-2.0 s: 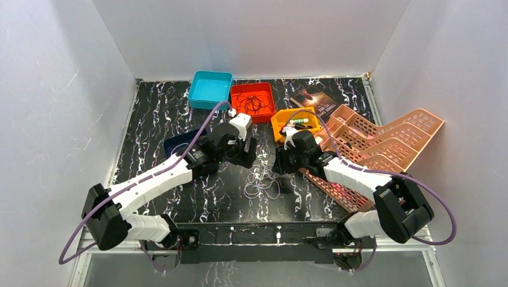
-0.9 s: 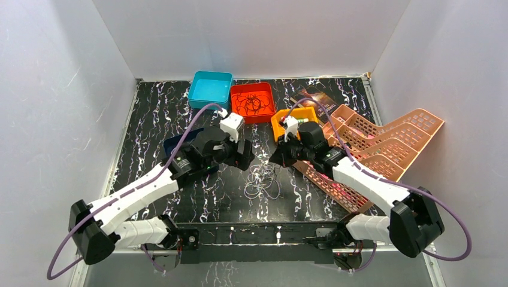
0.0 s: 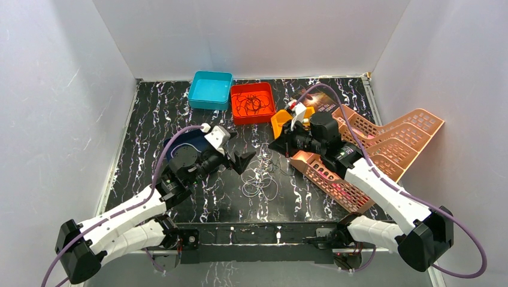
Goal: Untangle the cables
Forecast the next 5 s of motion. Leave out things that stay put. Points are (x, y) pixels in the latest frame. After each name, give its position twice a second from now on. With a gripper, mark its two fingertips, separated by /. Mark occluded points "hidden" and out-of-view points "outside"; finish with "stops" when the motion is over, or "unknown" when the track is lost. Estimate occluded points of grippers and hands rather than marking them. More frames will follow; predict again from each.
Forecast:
white cable: (262, 175) (263, 172) (263, 169) (264, 160) (266, 145) (274, 115) (302, 74) (286, 94) (283, 119) (267, 132) (264, 139)
robot's left gripper: (237, 133)/(255, 150) (245, 131)/(261, 153) (256, 133)/(270, 155) (266, 143)/(273, 153) (265, 153)/(267, 156) (258, 165)/(261, 168) (253, 172)/(256, 176) (250, 176)/(253, 180) (241, 157)/(254, 168) (234, 142)/(248, 157) (245, 134)/(257, 154)
robot's right gripper: (269, 145)/(269, 145) (268, 139)/(268, 139) (267, 138)/(267, 138) (266, 138)/(266, 138) (270, 122)/(270, 122) (279, 103)/(279, 103) (305, 73)/(305, 73) (319, 54)/(319, 54) (302, 77)/(302, 77) (291, 100)/(291, 100) (277, 116)/(277, 116)

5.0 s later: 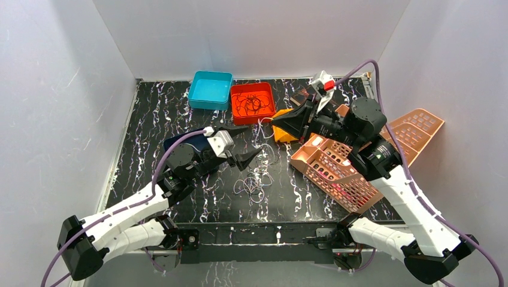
white cable: (264, 140) (263, 141) (243, 128) (215, 128) (201, 141) (195, 150) stops
robot's left gripper: (249, 128)/(261, 147) (257, 140)/(257, 140) (230, 117)/(230, 117) (203, 111)/(203, 111) (190, 120)/(190, 120) (186, 139)/(186, 139) (178, 148)/(193, 148) (177, 139)/(196, 139) (183, 138)/(198, 138) (181, 151)/(191, 152) (176, 150)/(190, 150)
robot's right gripper: (272, 120)/(272, 120) (270, 123)/(270, 123) (270, 132)/(275, 126) (270, 137)/(276, 131) (269, 138)/(275, 132) (268, 140)/(274, 134) (267, 141)/(273, 136) (267, 142)/(273, 136) (267, 143)/(273, 138) stops

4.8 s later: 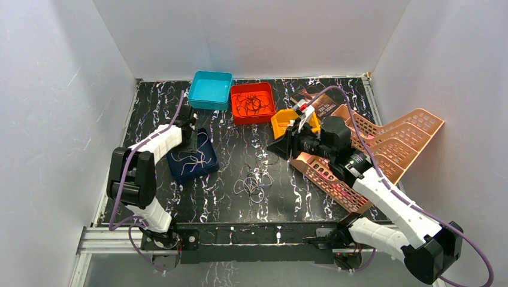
robot's left gripper: (179, 153)/(188, 153) (174, 145)/(190, 145) (178, 133)/(194, 132) (177, 141)/(187, 141) (175, 150)/(185, 151) (178, 138)/(192, 138) (170, 122)/(193, 120) (173, 128)/(196, 123) (177, 136)/(200, 132) (177, 141)/(200, 138) (202, 143)/(220, 146)
robot's right gripper: (267, 147)/(273, 141) (266, 147)/(272, 142) (265, 147)/(271, 142) (265, 148)/(271, 143) (265, 148)/(271, 143) (265, 148)/(271, 143) (266, 148)/(271, 143) (270, 144)/(278, 141) (273, 157)/(281, 155) (274, 160)/(282, 158) (272, 164)/(281, 162)

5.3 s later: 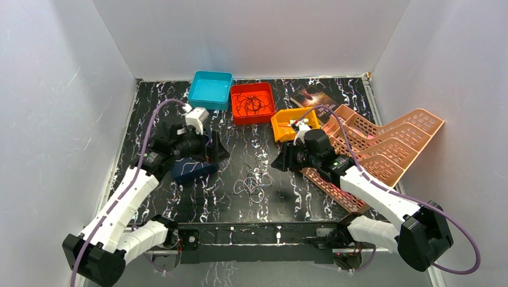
white cable: (253, 186) (253, 186) (253, 186) (253, 186) (253, 186) (253, 186) (252, 184) (251, 178) (250, 172) (253, 167) (257, 167)
robot's left gripper: (211, 149)/(229, 154) (225, 159)/(242, 167) (228, 174)/(243, 182) (228, 180)/(241, 185) (234, 181)/(243, 184) (239, 183)/(240, 183) (238, 173)/(238, 173) (240, 162)/(240, 162) (242, 155)/(242, 155) (248, 149)/(248, 149) (250, 146)/(250, 146)
robot's right gripper: (272, 164)/(280, 163) (271, 164)/(279, 162) (271, 165)/(279, 164) (271, 166)/(279, 165) (271, 166)/(279, 165) (271, 166)/(279, 165) (271, 163)/(279, 162) (277, 156)/(287, 155) (279, 153)/(292, 149) (276, 155)/(289, 145) (270, 160)/(282, 144)

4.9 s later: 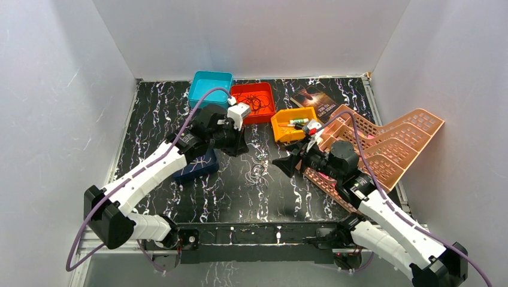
white cable: (256, 168) (259, 165) (257, 160) (259, 152) (254, 132) (247, 112) (238, 111) (224, 125) (211, 139) (201, 150) (200, 152)
thin black cable: (263, 164) (264, 164) (265, 166) (269, 168) (274, 171) stops
robot's left gripper: (249, 150)/(249, 150) (251, 144)/(251, 144) (254, 137)/(254, 137) (256, 124)/(256, 124) (249, 93)/(249, 93) (236, 68)/(236, 68) (221, 58)/(221, 58) (192, 53)/(192, 53) (177, 66)/(177, 66) (168, 106)/(168, 106) (169, 131)/(169, 131)
robot's right gripper: (273, 160)/(285, 146) (268, 157)/(280, 140) (257, 154)/(267, 140) (261, 154)/(267, 150) (266, 168)/(271, 165) (266, 166)/(274, 161) (267, 167)/(276, 160) stops

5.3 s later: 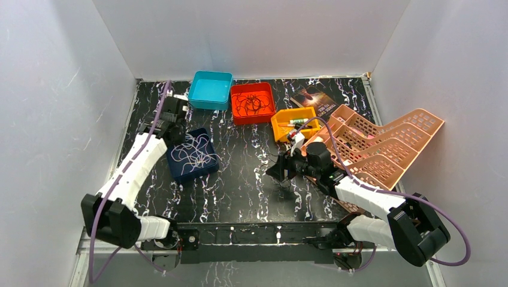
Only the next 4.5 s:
robot's left gripper: (174, 140)/(174, 140) (180, 147)/(180, 147) (177, 140)/(177, 140) (176, 146)/(183, 146) (180, 140)/(193, 141) (199, 146)/(212, 149) (198, 150)/(199, 151) (183, 151)/(183, 151) (192, 140)/(204, 141) (203, 151)/(205, 151)

